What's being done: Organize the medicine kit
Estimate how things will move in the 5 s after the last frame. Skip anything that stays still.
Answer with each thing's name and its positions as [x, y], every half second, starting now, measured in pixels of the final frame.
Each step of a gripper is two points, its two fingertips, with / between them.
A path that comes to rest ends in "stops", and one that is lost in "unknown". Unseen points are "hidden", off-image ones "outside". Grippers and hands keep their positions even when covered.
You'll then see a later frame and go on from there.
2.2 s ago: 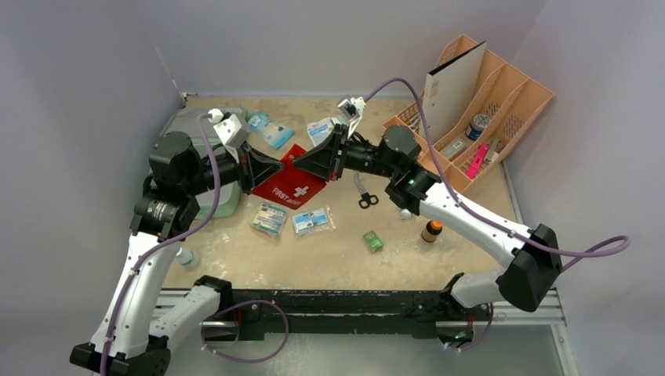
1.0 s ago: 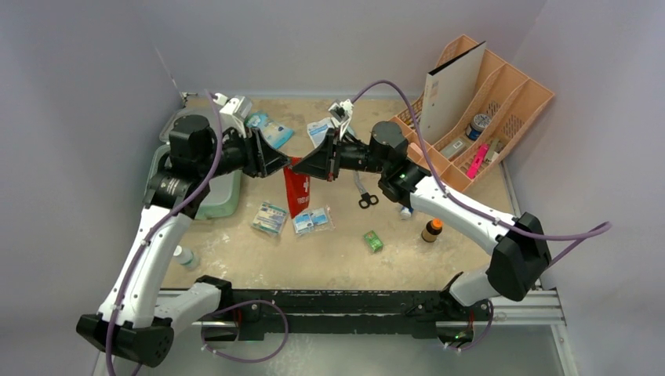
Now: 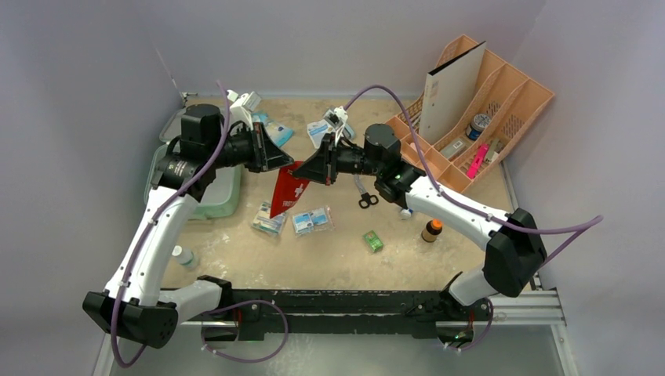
red first aid pouch: [289, 189] [288, 186] [288, 185] [289, 182] [293, 188] [298, 200] [299, 200] [301, 194] [296, 156] [292, 145] [299, 132]
robot's left gripper: [292, 159]/[293, 159] [289, 164]/[290, 164] [288, 162]/[289, 163] [288, 162]/[289, 162] [291, 165]/[292, 166] [294, 172]/[295, 173] [294, 171]/[294, 172] [281, 162]/[282, 163] [244, 145]/[262, 147] [249, 164]/[271, 161] [269, 150]/[288, 145]
robot's right gripper: [293, 172]/[293, 172] [296, 174]/[296, 174] [303, 169]/[303, 169] [314, 159]/[314, 159] [317, 165]/[321, 161] [320, 174]/[312, 154] [322, 182]/[311, 171] [314, 178]/[314, 178] [309, 148]/[309, 148] [305, 138]/[305, 138] [325, 125]/[325, 125]

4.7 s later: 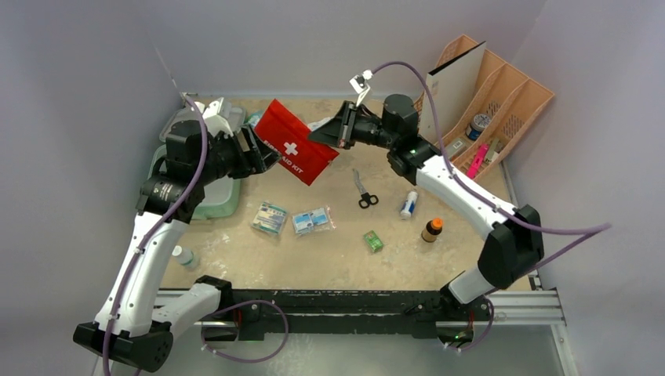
red first aid pouch: [294, 142] [302, 123] [299, 120] [290, 124] [269, 121] [212, 105] [174, 132] [192, 164] [198, 168] [201, 173] [202, 176]
robot's left gripper: [260, 159]/[280, 155] [282, 142]/[296, 139] [287, 139]/[295, 138] [280, 140]/[281, 140] [265, 133]/[266, 133] [213, 117]/[215, 116] [179, 140]/[180, 138] [191, 166]/[192, 164] [200, 171]/[200, 170] [206, 184]/[208, 178] [203, 184]/[207, 172]
robot's right gripper: [308, 135]/[308, 135] [330, 119]/[330, 119] [325, 117]/[325, 117] [321, 125]/[321, 127] [325, 134]/[331, 145] [335, 148]/[347, 154] [336, 156]/[350, 159] [333, 161]/[348, 164] [335, 160]/[349, 162] [336, 157]/[352, 158] [337, 155]/[353, 157]

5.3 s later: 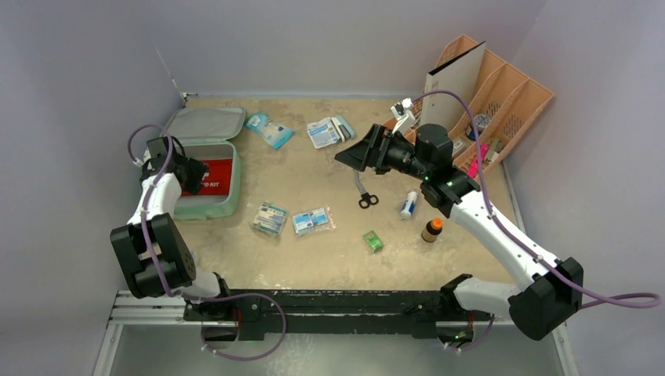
white printed sachet: [323, 132] [323, 132] [323, 132] [323, 132] [323, 132] [323, 132] hidden hidden hidden [281, 163] [271, 173]
robot's left gripper: [202, 183]/[207, 171] [213, 188]/[217, 180] [209, 181]/[215, 169] [234, 158]/[252, 145] [240, 188]/[261, 181] [238, 190]/[260, 184] [234, 190]/[257, 183] [231, 190]/[254, 183] [232, 190]/[252, 180] [253, 178]/[264, 160] [263, 175]/[265, 166]
robot's right gripper: [337, 155]/[354, 156] [338, 153]/[356, 155] [348, 156]/[371, 158] [353, 163]/[374, 165] [333, 142]/[344, 139] [307, 145]/[315, 136] [311, 146]/[317, 139] [311, 149]/[311, 149] [301, 155]/[301, 155] [281, 172]/[281, 172] [272, 180]/[273, 180]

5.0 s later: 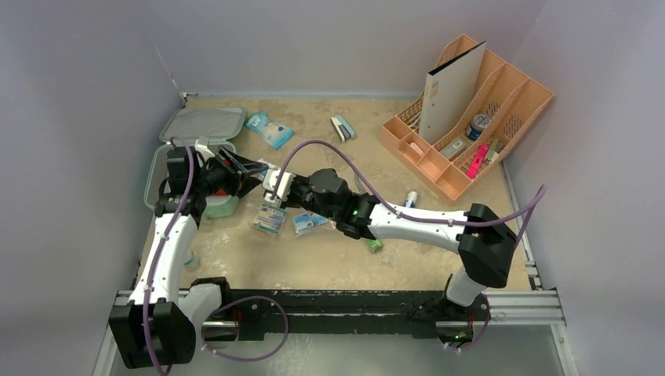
white printed sachet: [271, 173] [269, 167] [246, 140] [210, 147] [210, 165] [213, 165] stops
robot's left gripper: [262, 177]/[266, 165] [261, 169]/[262, 167] [238, 140]/[239, 138] [202, 147]/[203, 145] [203, 165]/[204, 162] [205, 167]/[207, 161] [208, 184]/[212, 168] [210, 185]/[212, 175] [209, 184]/[213, 169] [204, 191]/[209, 171] [209, 185]/[211, 172]
robot's right gripper: [273, 180]/[273, 180] [272, 185]/[275, 177] [276, 182]/[299, 152] [281, 181]/[307, 153] [283, 181]/[309, 154] [283, 181]/[310, 154] [283, 182]/[309, 155] [282, 184]/[308, 156] [279, 186]/[305, 159] [277, 185]/[303, 158] [273, 186]/[299, 160]

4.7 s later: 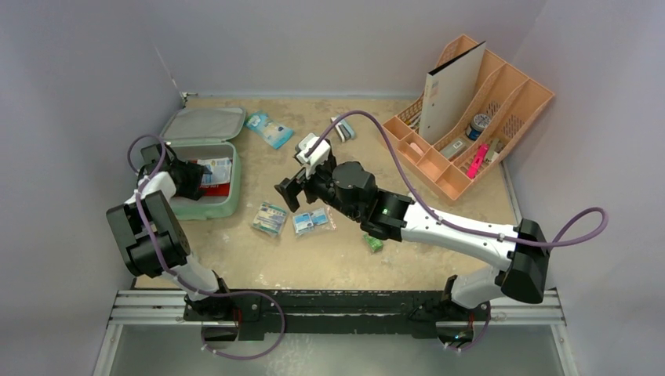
light blue packet: [269, 130] [269, 130] [269, 130] [269, 130] [269, 130] [269, 130] [269, 130] [269, 130] [270, 135] [283, 138] [303, 139]
robot's left gripper: [205, 188]/[209, 173] [210, 181]/[212, 169] [212, 178]/[214, 163] [213, 155]/[226, 137] [232, 170]/[249, 160] [239, 187]/[255, 177] [238, 187]/[254, 178] [238, 187]/[254, 178] [237, 188]/[253, 178] [236, 187]/[252, 178] [241, 175]/[255, 165]
robot's right gripper: [275, 185]/[301, 158] [272, 187]/[297, 161] [266, 181]/[292, 157] [291, 143]/[314, 138] [291, 130]/[301, 127] [290, 127]/[300, 126] [289, 132]/[297, 133] [288, 131]/[293, 132] [291, 135]/[291, 135] [296, 123]/[296, 123] [305, 123]/[305, 123]

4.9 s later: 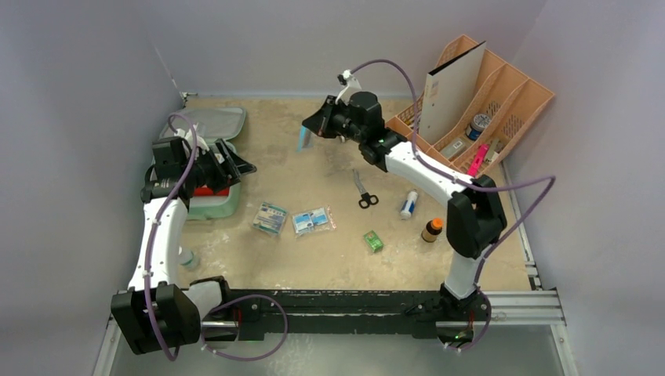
light blue packet: [304, 137] [293, 148] [298, 170] [301, 183] [306, 172] [292, 154] [225, 134] [198, 160] [202, 162] [205, 163] [208, 164]
robot's left gripper: [240, 177]/[255, 167] [250, 153]/[262, 152] [274, 149]/[281, 175] [297, 160]/[296, 190] [300, 170]/[300, 174] [291, 159]/[292, 160] [225, 135]/[227, 134] [191, 158]/[192, 156] [190, 155]/[190, 154] [201, 166]/[200, 163] [209, 168]/[206, 159]
robot's right gripper: [303, 122]/[304, 122] [300, 128]/[300, 128] [302, 150]/[302, 150] [308, 164]/[308, 164] [307, 164]/[307, 164] [317, 147]/[327, 132] [324, 137]/[338, 124] [323, 139]/[337, 127] stops

